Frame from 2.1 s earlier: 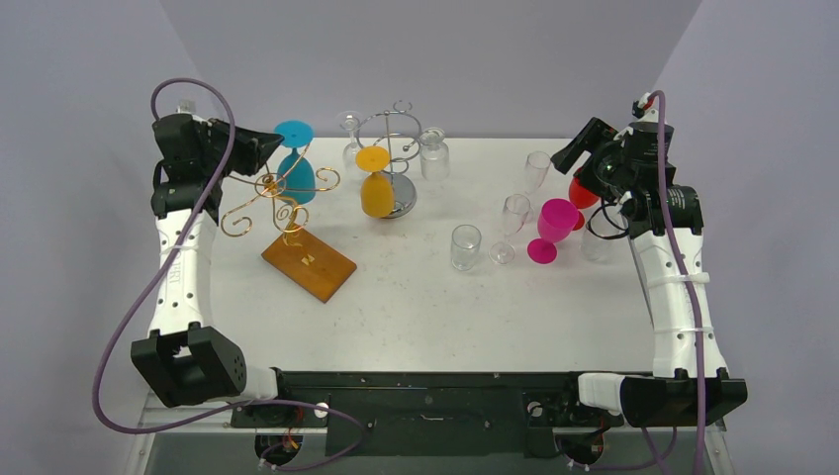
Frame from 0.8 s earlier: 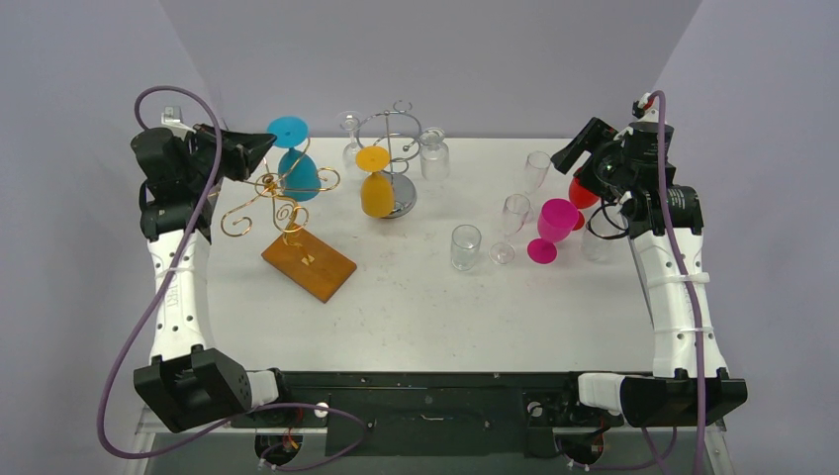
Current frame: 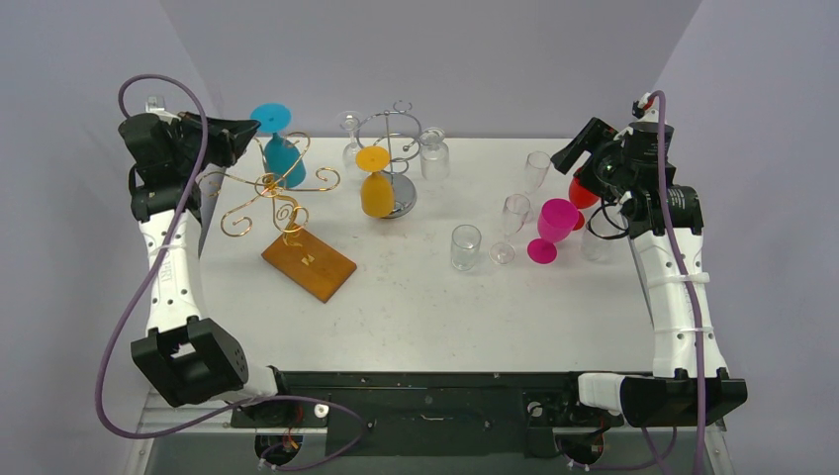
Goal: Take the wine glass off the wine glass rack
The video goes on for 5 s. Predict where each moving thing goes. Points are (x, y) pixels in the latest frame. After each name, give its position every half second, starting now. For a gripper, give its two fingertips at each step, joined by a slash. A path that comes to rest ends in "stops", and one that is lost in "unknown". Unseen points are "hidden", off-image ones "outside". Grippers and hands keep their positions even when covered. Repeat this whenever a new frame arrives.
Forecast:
blue wine glass: (281, 150) (286, 97) (332, 69) (419, 86) (479, 108) (493, 110) (506, 120) (542, 132) (590, 174) (594, 232) (594, 260)
robot's left gripper: (257, 124)/(257, 122) (262, 85)/(262, 83) (293, 40)/(293, 38) (389, 61)/(389, 59) (447, 84)/(446, 82) (444, 82)/(443, 81) (439, 87)/(437, 85) (440, 154)/(427, 126) (410, 213)/(427, 198) (385, 237)/(413, 236) (381, 238)/(410, 239)
robot's right gripper: (555, 158)/(584, 176) (553, 155)/(583, 173) (544, 142)/(575, 159) (516, 135)/(540, 149) (513, 122)/(522, 130) (526, 125)/(516, 122) (529, 130)/(523, 128) (540, 139)/(540, 139) (590, 174)/(593, 176) (603, 227)/(607, 230) (576, 243)/(579, 245)

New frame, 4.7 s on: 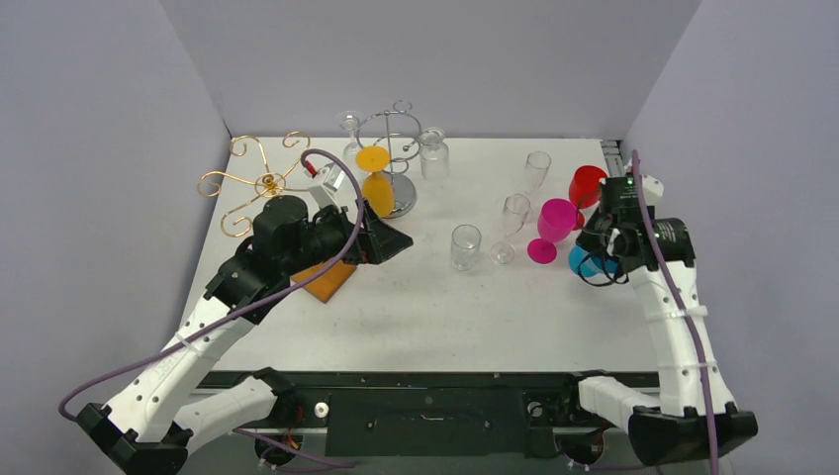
robot's left gripper: (383, 238)/(411, 239) (381, 238)/(410, 239) (383, 238)/(412, 239) (384, 237)/(413, 238) (387, 230)/(417, 231) (376, 191)/(410, 184) (353, 163)/(393, 152) (321, 168)/(362, 158) (307, 175)/(348, 167) (303, 176)/(344, 168) (300, 176)/(341, 168)
robot's right gripper: (585, 242)/(589, 244) (580, 245)/(583, 246) (571, 254)/(575, 256) (571, 256)/(579, 260) (578, 244)/(597, 253) (593, 222)/(623, 239) (507, 186)/(533, 200) (410, 165)/(426, 174) (389, 164)/(399, 172) (383, 159)/(392, 167) (382, 157)/(388, 162)

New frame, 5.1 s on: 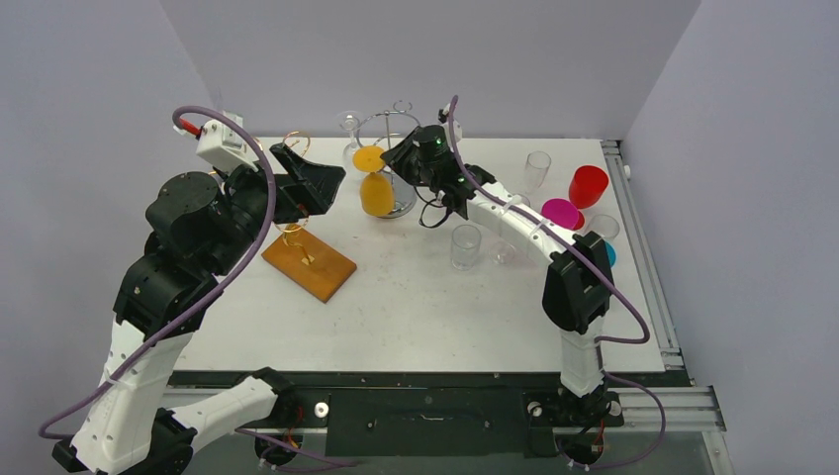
robot's right gripper: (382, 157)/(387, 162) (383, 161)/(389, 165) (378, 163)/(388, 172) (371, 166)/(380, 176) (371, 166)/(375, 173) (367, 165)/(372, 174) (362, 166)/(367, 175) (360, 168)/(363, 175) (362, 169)/(364, 172) stops

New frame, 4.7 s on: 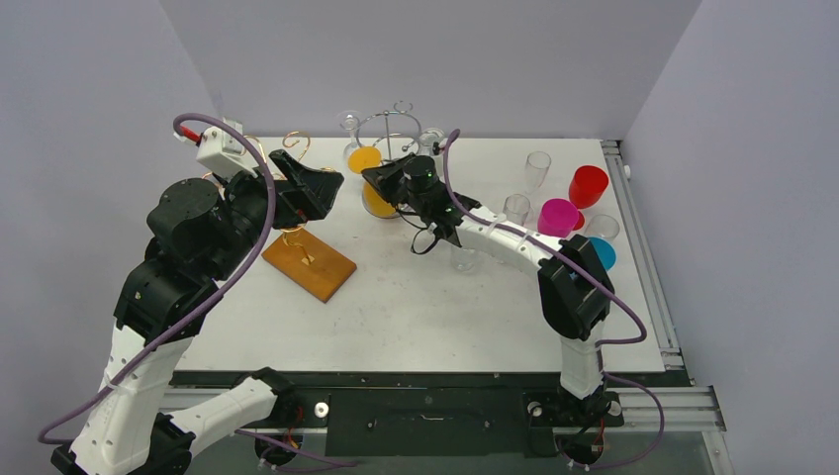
orange wine glass: (375, 185) (376, 185) (377, 187) (378, 198) (389, 196) (416, 179) (450, 144) (483, 109) (479, 101) (476, 104) (453, 115)
robot's left gripper: (299, 182)/(340, 174) (301, 182)/(341, 174) (304, 182)/(344, 174) (307, 181)/(346, 172) (314, 181)/(352, 171) (337, 171)/(370, 163) (401, 158)/(422, 152) (438, 141)/(451, 138) (453, 127)/(455, 127) (450, 123)/(449, 125) (436, 128)/(436, 129)
robot's right gripper: (363, 172)/(365, 175) (367, 172)/(368, 175) (369, 178)/(370, 180) (369, 186)/(370, 189) (384, 188)/(385, 190) (431, 165)/(432, 168) (503, 116)/(502, 119) (511, 103)/(509, 106) (517, 99)/(514, 102) (532, 92)/(528, 95) (529, 126)/(525, 134)

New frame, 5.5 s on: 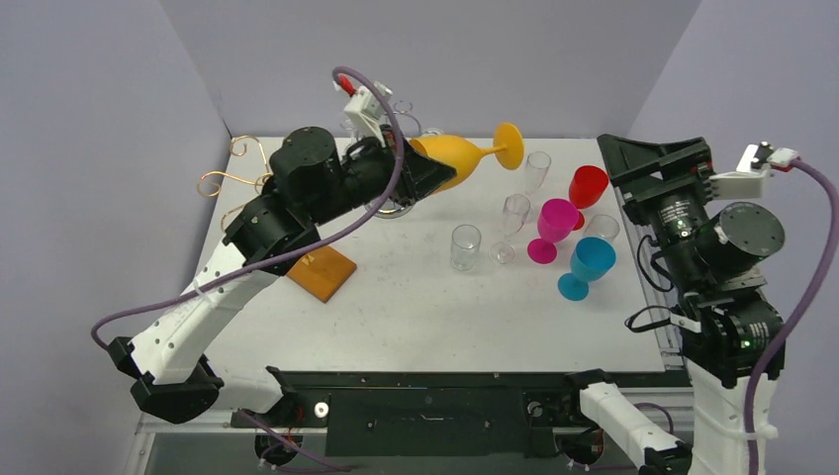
orange wine glass: (459, 157) (519, 249) (522, 274) (519, 277) stops
robot's left gripper: (454, 169)/(455, 170) (508, 259)/(510, 260) (518, 294)/(519, 296) (517, 294)/(518, 295) (515, 287)/(520, 293) (516, 280)/(528, 294) (521, 254)/(538, 272) (423, 189)/(446, 199) (350, 181)/(375, 184) (332, 187)/(359, 189) (326, 187)/(353, 189)
robot's right gripper: (601, 134)/(616, 163) (616, 125)/(646, 160) (615, 140)/(645, 175) (607, 145)/(637, 178) (605, 145)/(635, 179) (607, 145)/(637, 179) (600, 145)/(630, 177) (538, 141)/(567, 167) (459, 144)/(480, 163) (437, 147)/(447, 159) (434, 135)/(440, 144)

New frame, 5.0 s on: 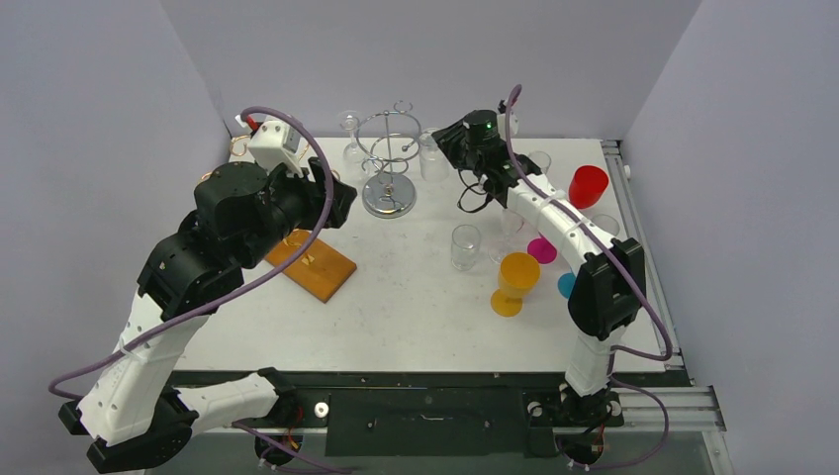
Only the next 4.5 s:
clear wine glass: (434, 156) (435, 156) (436, 154) (439, 157) (440, 158) (444, 165) (461, 160) (484, 148) (496, 135) (496, 126)
robot's left gripper: (326, 187)/(353, 189) (325, 187)/(352, 189) (325, 190)/(352, 192) (330, 192)/(356, 194) (338, 192)/(363, 193) (349, 190)/(374, 192) (362, 184)/(385, 184) (396, 171)/(416, 171) (420, 153)/(437, 154) (434, 139)/(451, 144)
robot's right gripper: (434, 135)/(440, 144) (435, 138)/(438, 142) (436, 137)/(438, 140) (441, 141)/(443, 144) (441, 142)/(442, 145) (446, 146)/(447, 149) (460, 146)/(461, 149) (504, 125)/(504, 128) (516, 112)/(515, 116) (521, 101)/(520, 105)

